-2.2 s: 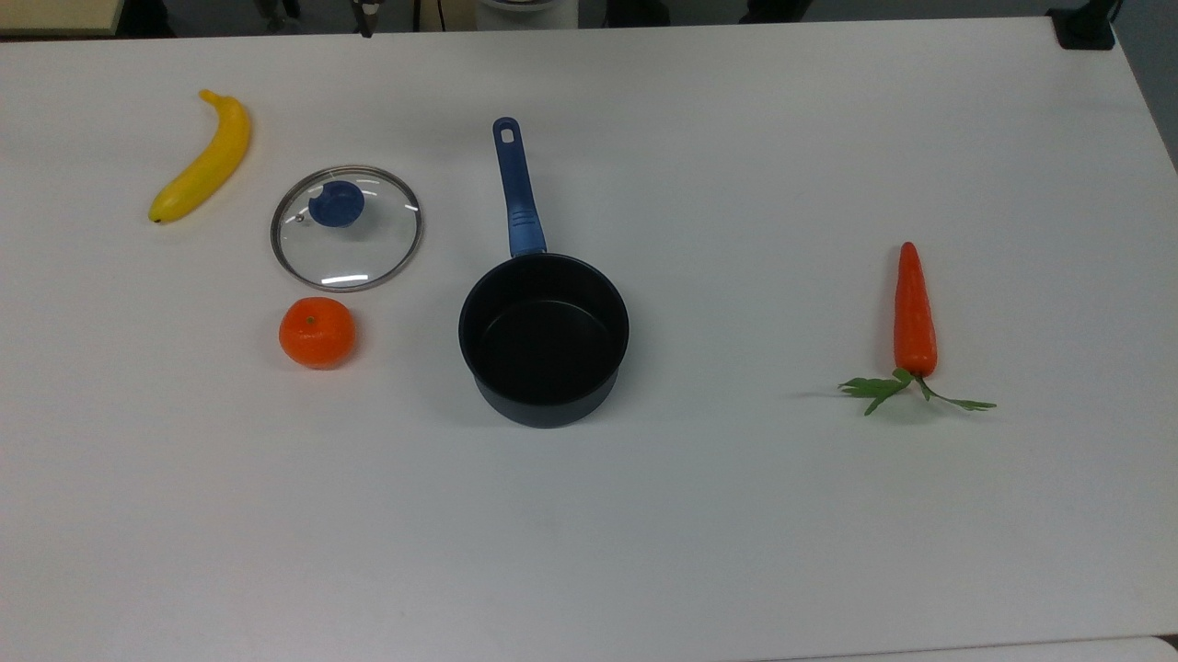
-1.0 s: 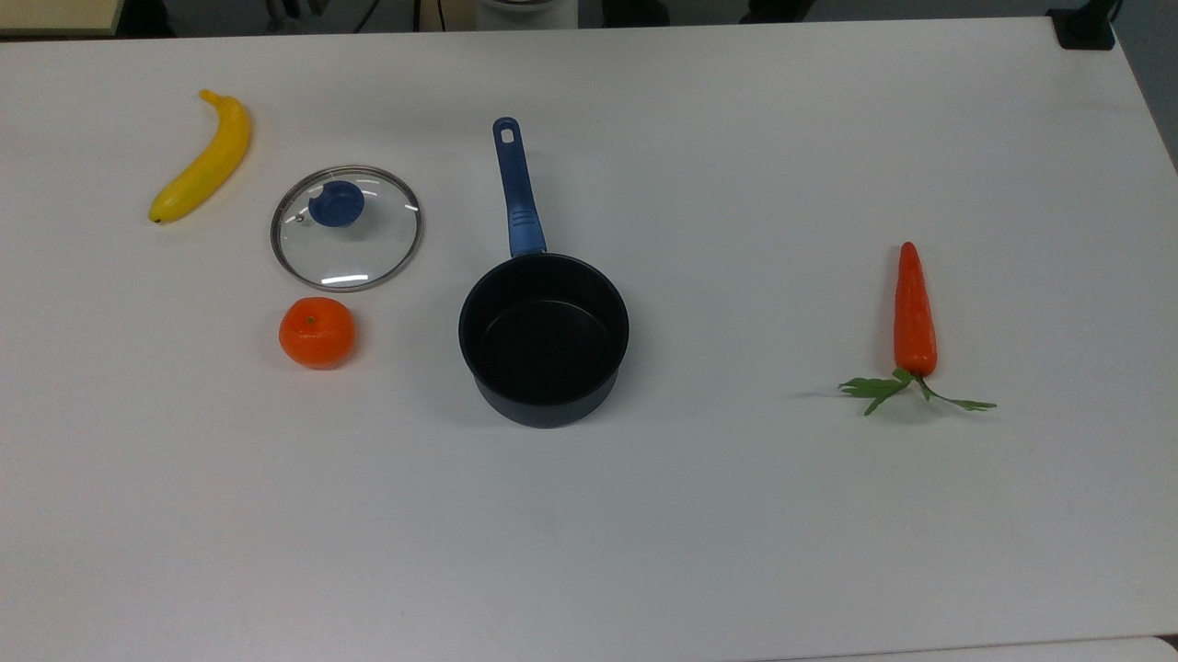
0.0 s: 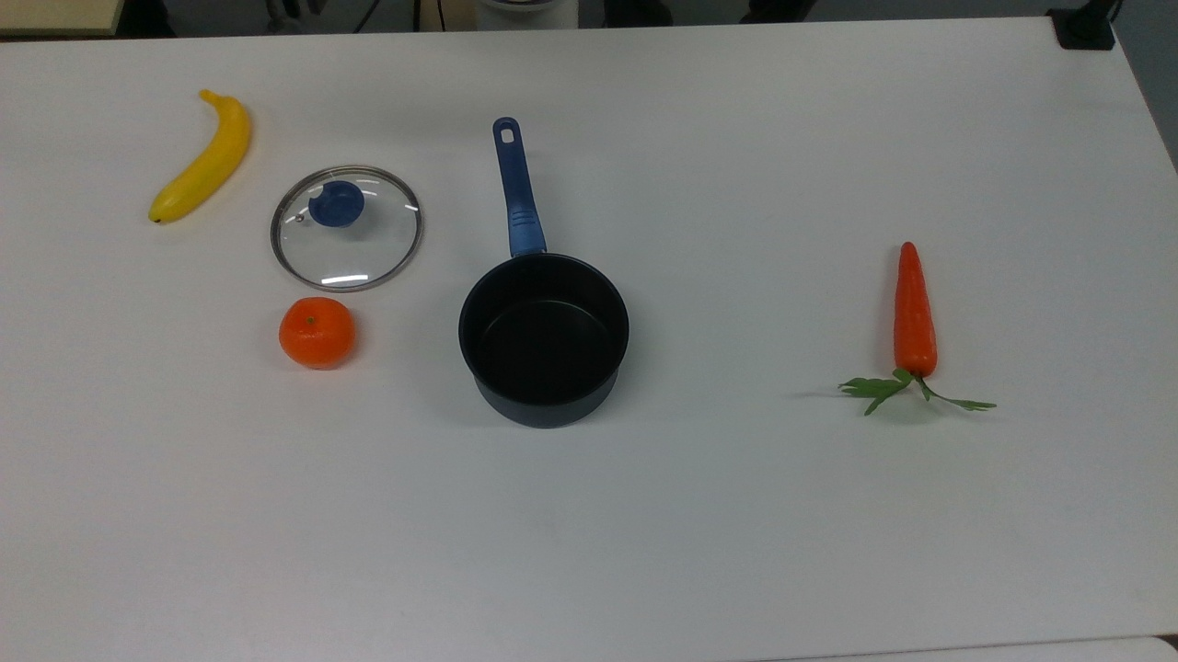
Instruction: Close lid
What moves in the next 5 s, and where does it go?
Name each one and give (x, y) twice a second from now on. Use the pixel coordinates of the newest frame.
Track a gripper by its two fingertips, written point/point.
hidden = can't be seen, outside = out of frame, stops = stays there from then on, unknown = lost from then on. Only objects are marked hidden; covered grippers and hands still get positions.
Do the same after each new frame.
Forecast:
gripper: outside/(315, 9) outside/(315, 8) outside/(314, 7) outside/(305, 4) (186, 3)/(278, 21) (217, 102)/(290, 133) (259, 158)/(319, 194) (266, 166)/(322, 201) (285, 178)/(342, 213) (311, 200)/(356, 228) (314, 204)/(351, 227)

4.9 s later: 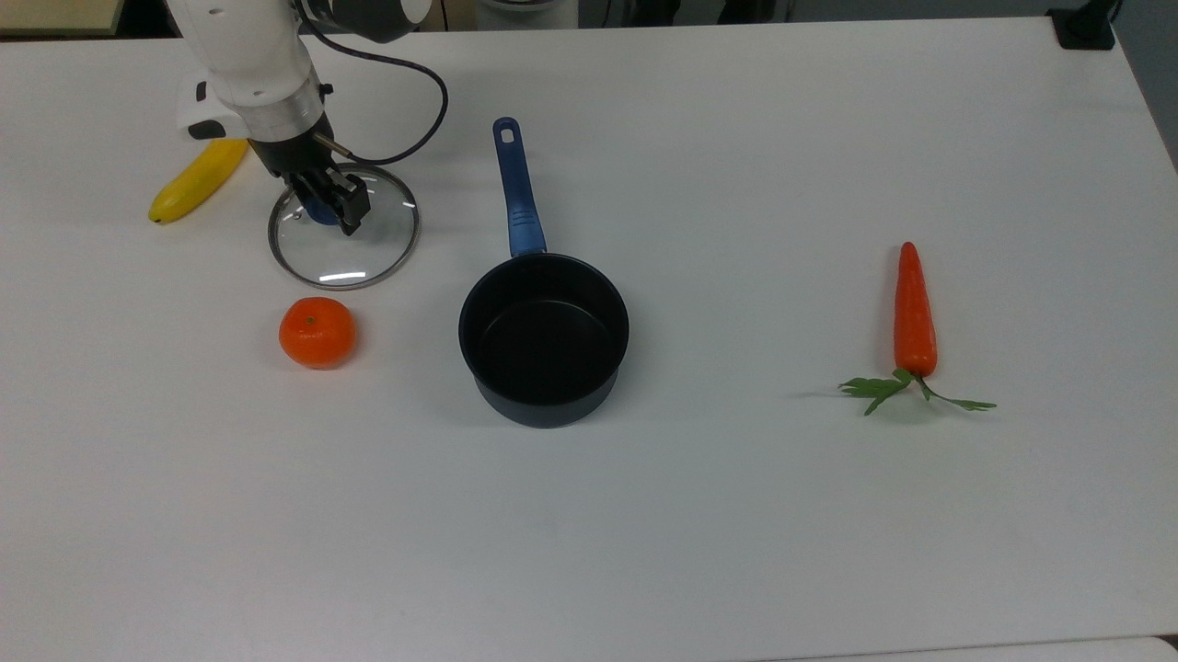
glass lid with blue knob: (342, 224) (340, 220) (346, 209) (414, 232) (507, 265) (544, 298) (547, 320) stops
gripper: (316, 204)/(352, 227) (305, 198)/(341, 222) (307, 180)/(341, 207) (380, 198)/(415, 228) (484, 237)/(524, 266) (520, 268)/(562, 297) (520, 291)/(563, 321) (517, 296)/(559, 325) (503, 284)/(570, 330) (495, 280)/(574, 314) (419, 132)/(513, 142)

